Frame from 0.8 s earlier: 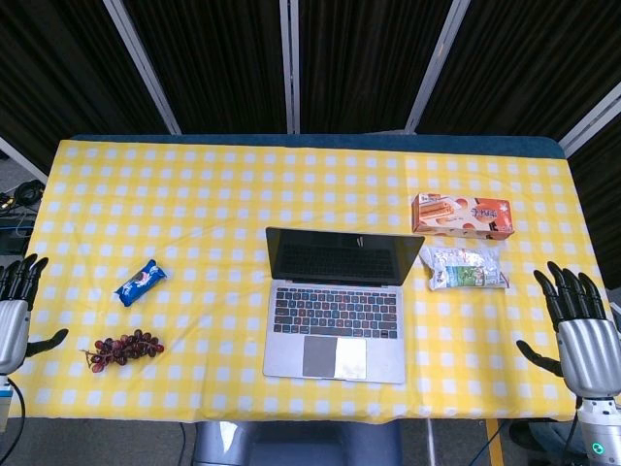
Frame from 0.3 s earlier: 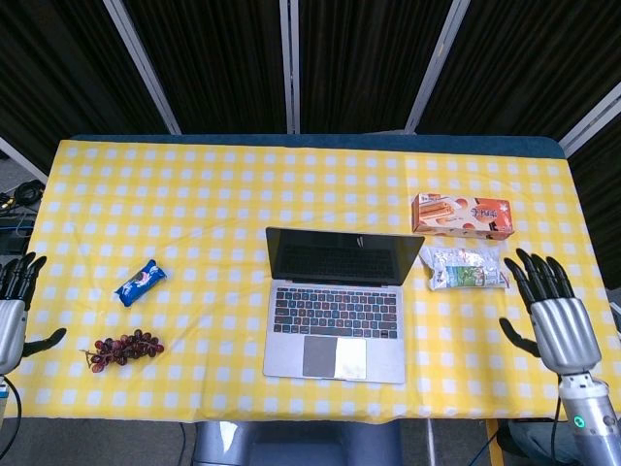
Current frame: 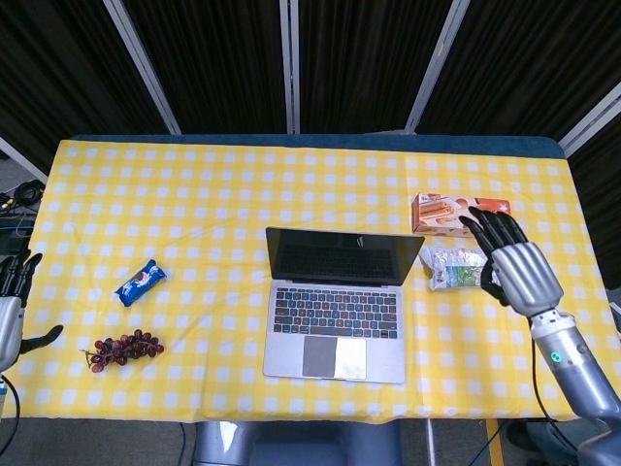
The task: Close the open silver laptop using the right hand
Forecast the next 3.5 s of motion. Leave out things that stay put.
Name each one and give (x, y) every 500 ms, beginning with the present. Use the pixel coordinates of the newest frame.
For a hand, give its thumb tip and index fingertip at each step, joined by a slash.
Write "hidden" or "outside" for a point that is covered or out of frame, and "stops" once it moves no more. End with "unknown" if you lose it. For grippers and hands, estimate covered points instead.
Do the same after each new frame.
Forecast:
silver laptop: (338, 305) (338, 305) (338, 305) (335, 314) (333, 332) stops
right robot hand: (483, 282)/(460, 217) (415, 256)/(382, 203) (387, 258)/(357, 217) (380, 280)/(347, 243) (371, 334)/(332, 302) (367, 358)/(334, 340) (375, 356)/(343, 335) (382, 353)/(350, 332)

